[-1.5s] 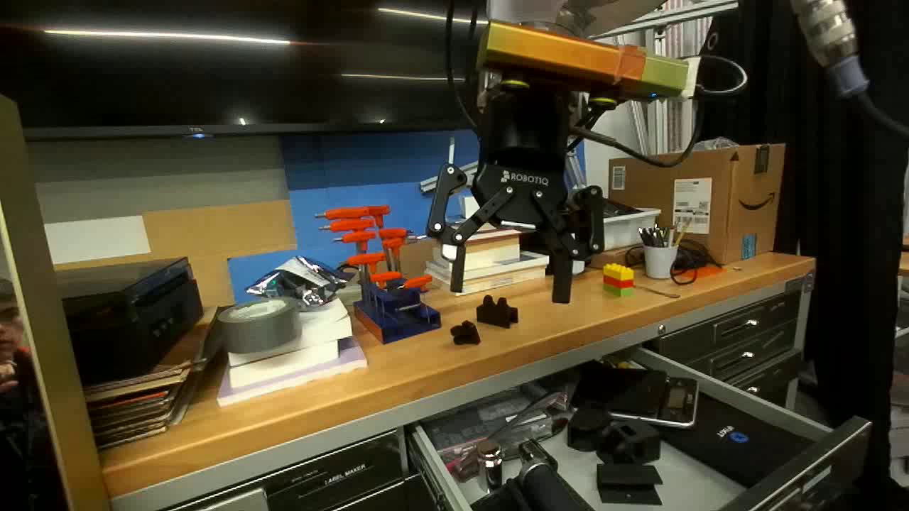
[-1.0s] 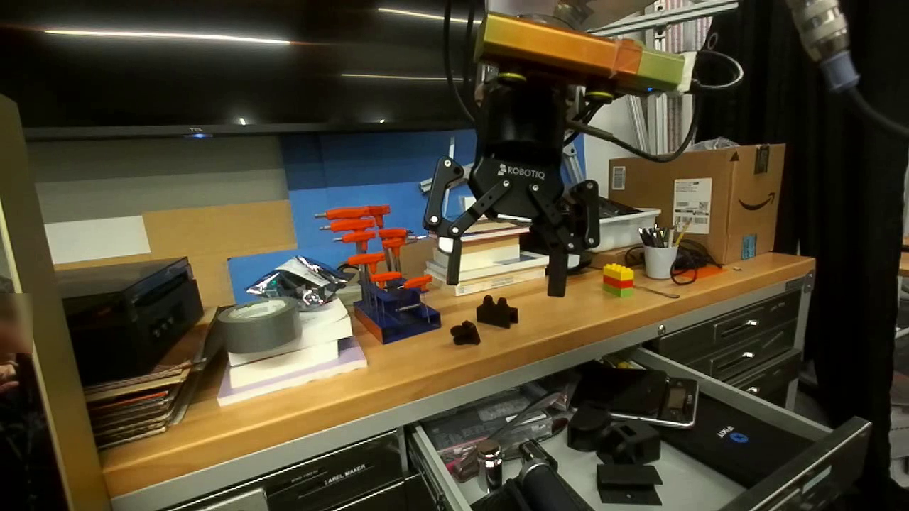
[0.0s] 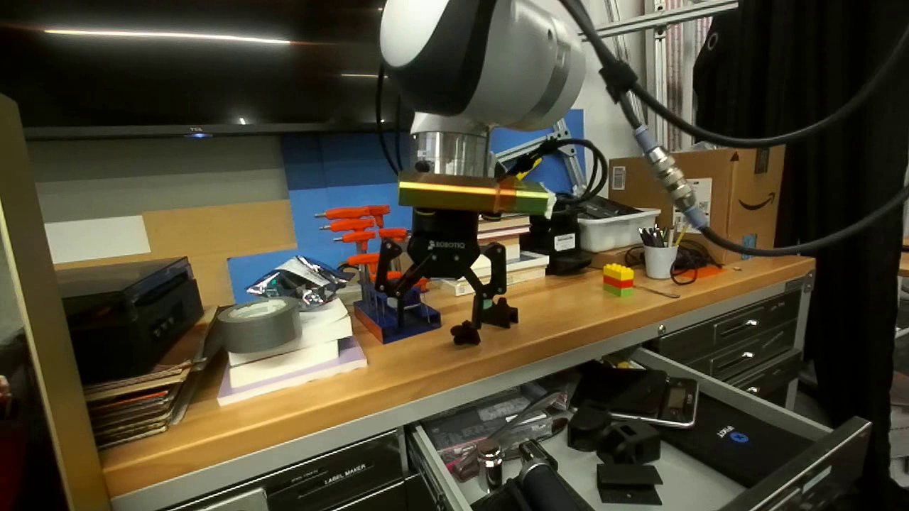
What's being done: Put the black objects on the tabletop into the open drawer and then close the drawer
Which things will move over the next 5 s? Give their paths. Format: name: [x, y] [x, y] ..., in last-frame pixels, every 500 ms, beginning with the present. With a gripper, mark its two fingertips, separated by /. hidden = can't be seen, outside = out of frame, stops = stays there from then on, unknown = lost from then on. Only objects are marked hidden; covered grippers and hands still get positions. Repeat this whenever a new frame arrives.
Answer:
small black plastic clamp: [466, 334] [466, 334] [466, 334] [466, 334] [466, 334] [466, 334] [466, 334] [466, 334] [467, 334] [481, 332] [533, 330]
gripper: [474, 326]/[404, 327] [462, 336]/[402, 340] [466, 334]/[414, 345] [467, 317]/[420, 335] [473, 314]/[428, 334] [481, 330]/[438, 350] [480, 326]/[438, 346] [492, 325]/[449, 342] [478, 334]/[455, 341] [488, 335]/[468, 342] [547, 328]/[525, 333]

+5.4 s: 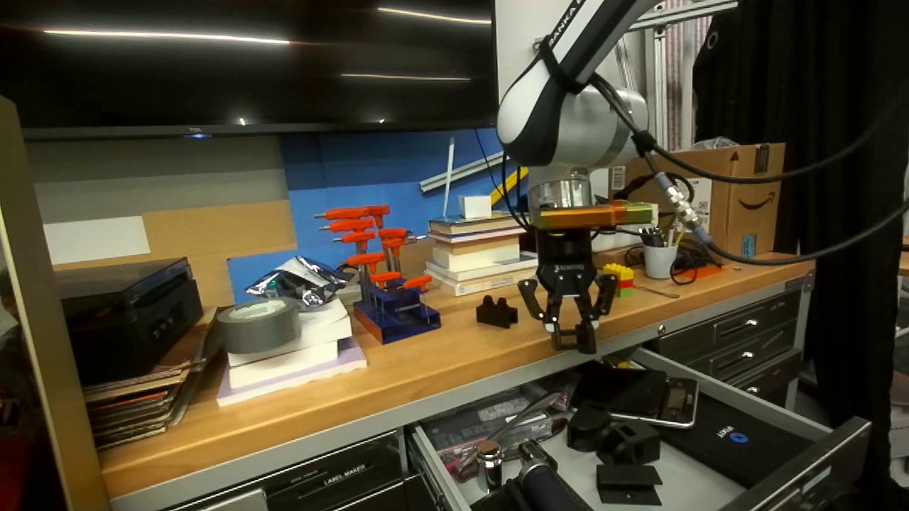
small black plastic clamp: [572, 339] [604, 411] [611, 467] [617, 478] [619, 457] [619, 449] stops
gripper: [587, 347]/[561, 349] [625, 419]/[591, 419] [636, 492]/[599, 488] outside outside/[582, 499] [596, 405]/[531, 395] [531, 311]/[474, 301] [496, 298]/[449, 285] [495, 306]/[456, 295] [507, 315]/[470, 305] [513, 322]/[475, 314]

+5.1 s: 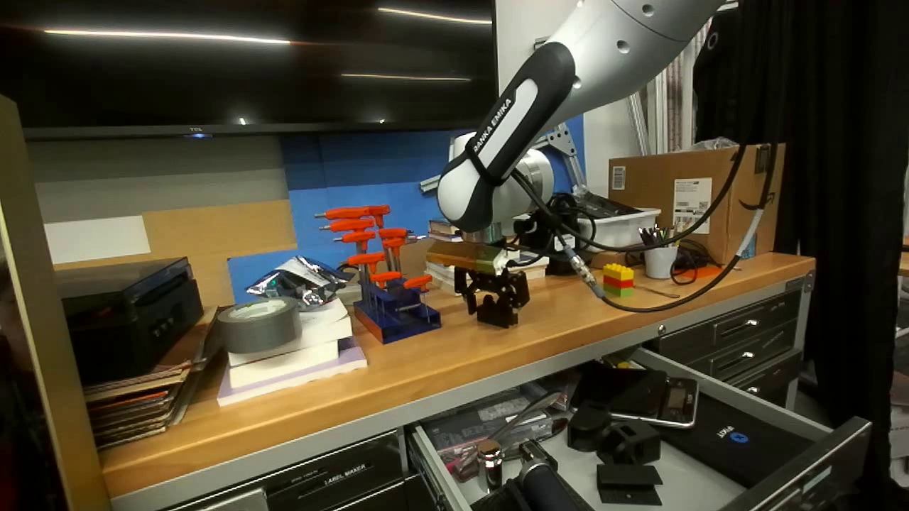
wide black bracket with two knobs: [496, 312] [496, 312] [496, 312] [498, 312] [526, 302] [585, 308] [649, 347] [685, 405] [693, 457] [686, 473] [673, 454]
gripper: [513, 322]/[475, 313] [512, 321]/[475, 313] [521, 321]/[484, 313] [518, 322]/[484, 316] [546, 312]/[508, 310] [621, 303]/[573, 305] [691, 354]/[629, 356] [723, 425]/[653, 426] [731, 484]/[659, 480] [722, 499]/[652, 491] [701, 476]/[638, 468]

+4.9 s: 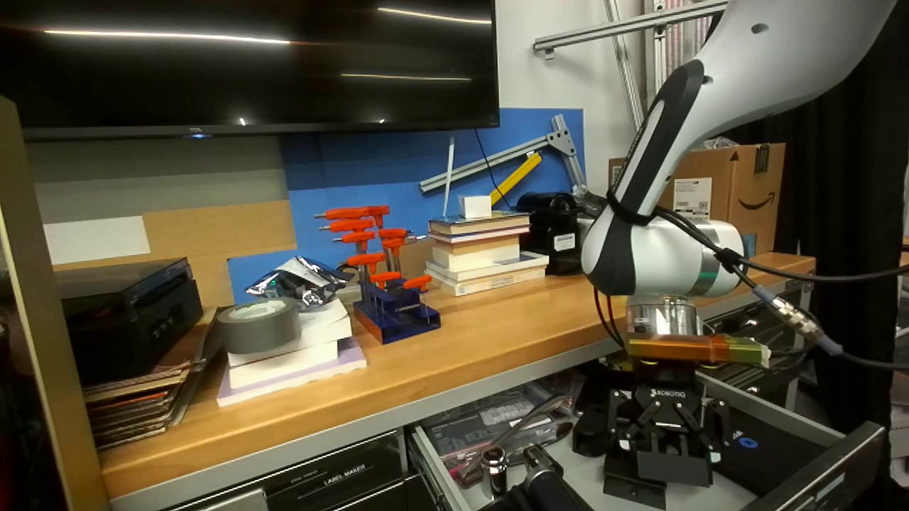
wide black bracket with two knobs: [673, 460] [674, 439] [686, 447] [688, 463] [679, 477] stops
gripper: [706, 483]/[641, 476] [706, 458]/[645, 450] [728, 461]/[665, 451] [732, 486]/[662, 470] [706, 469]/[636, 453] [695, 428]/[628, 420] [764, 408]/[688, 412] [806, 455]/[718, 448] [793, 492]/[705, 464] [770, 491]/[692, 457] [783, 500]/[710, 464]

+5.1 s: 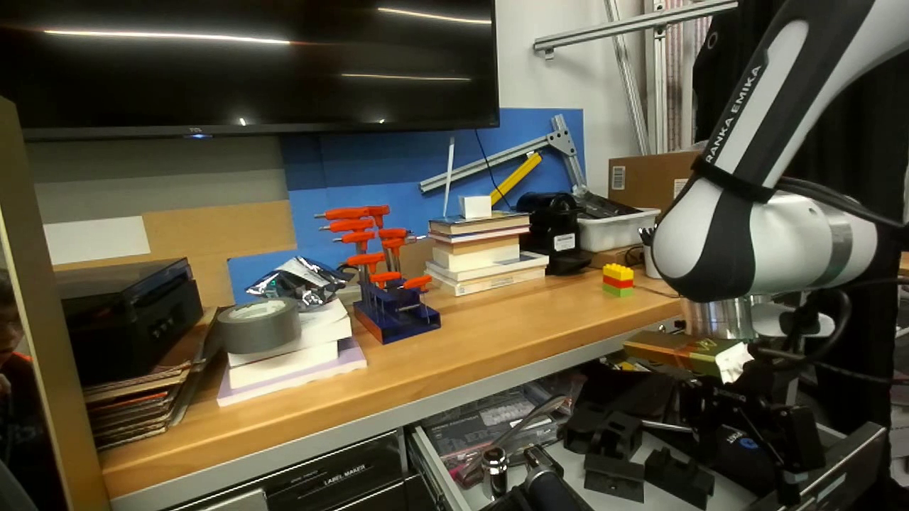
small black plastic clamp: [609, 444] [608, 443] [588, 429] [562, 411] [544, 398] [546, 400] [551, 403] [549, 402] stops
wide black bracket with two knobs: [679, 477] [677, 475] [643, 453] [613, 430] [591, 415] [594, 418] [599, 422] [597, 420] [594, 417] stops
grey metal drawer with black front: [641, 460] [639, 459] [616, 450] [591, 440] [573, 434] [576, 435] [581, 437] [579, 436] stops
gripper: [787, 501]/[714, 466] outside/[729, 491] outside/[681, 470] [664, 491]/[623, 438] [591, 449]/[558, 399] outside/[598, 465] [657, 496]/[599, 449] [617, 464]/[568, 417] [636, 450]/[585, 405] [655, 422]/[603, 382] [693, 400]/[635, 366]

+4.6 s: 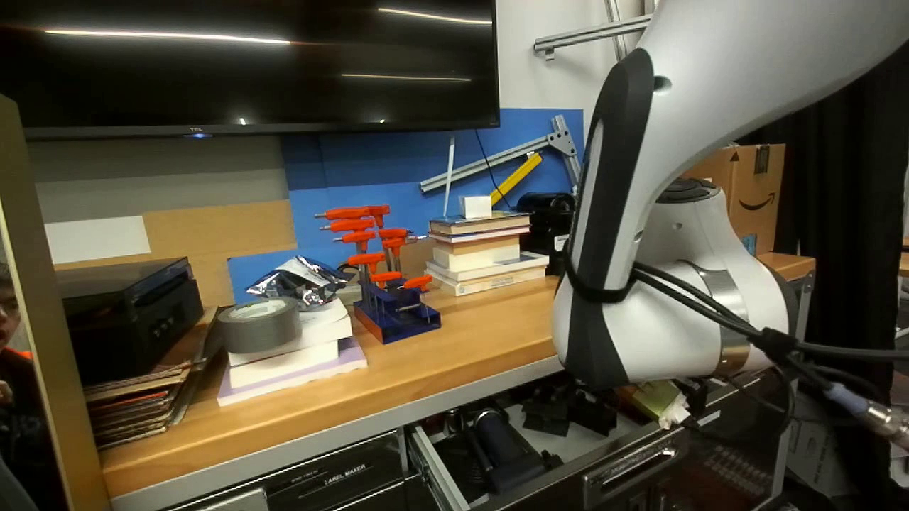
grey metal drawer with black front: [574, 433] [574, 433] [574, 433] [574, 433] [574, 433] [574, 433] [570, 432] [554, 427] [531, 419] [520, 414] [520, 414]
gripper: [664, 420]/[611, 381] [700, 395]/[641, 362] [796, 398]/[717, 373] outside/[807, 446] outside outside outside outside outside outside/[452, 502] outside/[465, 504]

